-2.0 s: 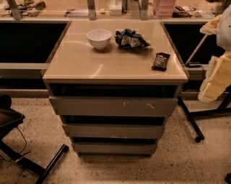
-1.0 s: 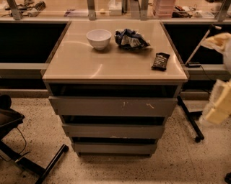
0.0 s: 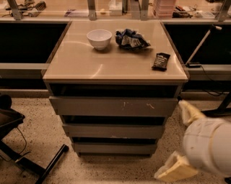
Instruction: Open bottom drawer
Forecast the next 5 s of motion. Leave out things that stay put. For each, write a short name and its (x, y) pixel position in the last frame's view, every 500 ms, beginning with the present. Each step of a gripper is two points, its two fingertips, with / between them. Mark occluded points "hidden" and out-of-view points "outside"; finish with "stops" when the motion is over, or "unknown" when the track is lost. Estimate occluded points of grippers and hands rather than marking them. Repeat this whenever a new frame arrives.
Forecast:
white robot gripper with yellow fingers: (180, 102)/(156, 177) (169, 114)/(149, 180) (158, 125)/(141, 183) (157, 146)/(148, 183) (162, 146)/(151, 183) (162, 140)/(147, 179) (161, 131)/(141, 166) (158, 130)/(136, 159) (152, 134)/(131, 161) (147, 139)/(126, 163) (144, 142)/(124, 166)

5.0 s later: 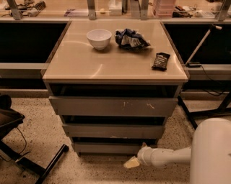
white robot gripper with yellow fingers: (144, 142)/(124, 166) (144, 142)/(124, 164) (144, 142)/(125, 163) (145, 143)/(127, 164) (145, 139)/(129, 161) (146, 139)/(130, 159) (145, 139)/(130, 160) (144, 139)/(130, 159) (143, 138)/(129, 158) (142, 138)/(128, 155) (141, 138)/(129, 151)

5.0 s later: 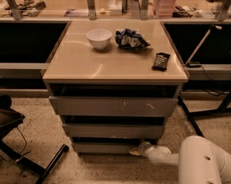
gray bottom drawer: (114, 146) (114, 146) (114, 147) (114, 148) (114, 149) (114, 150) (114, 151) (114, 152) (114, 153) stops
white robot gripper with yellow fingers: (141, 138)/(129, 151) (138, 139)/(130, 150) (135, 141)/(129, 149) (134, 144)/(128, 153) (133, 147)/(127, 155) (132, 149)/(127, 157) (132, 150)/(127, 158) (131, 152)/(126, 161) (131, 155)/(126, 164) (132, 156)/(127, 164) (133, 158)/(127, 167)

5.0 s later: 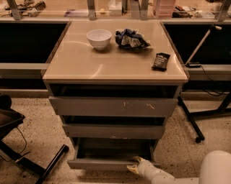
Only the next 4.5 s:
gray bottom drawer: (114, 155) (114, 156) (114, 156) (114, 157) stops
white robot gripper with yellow fingers: (133, 158)/(127, 167) (133, 161)/(127, 170) (133, 162)/(127, 171) (133, 164)/(128, 172) (133, 166)/(128, 175) (134, 169)/(129, 178) (134, 170)/(129, 179) (134, 169)/(129, 178) (140, 165)/(128, 180) (144, 161)/(128, 182)

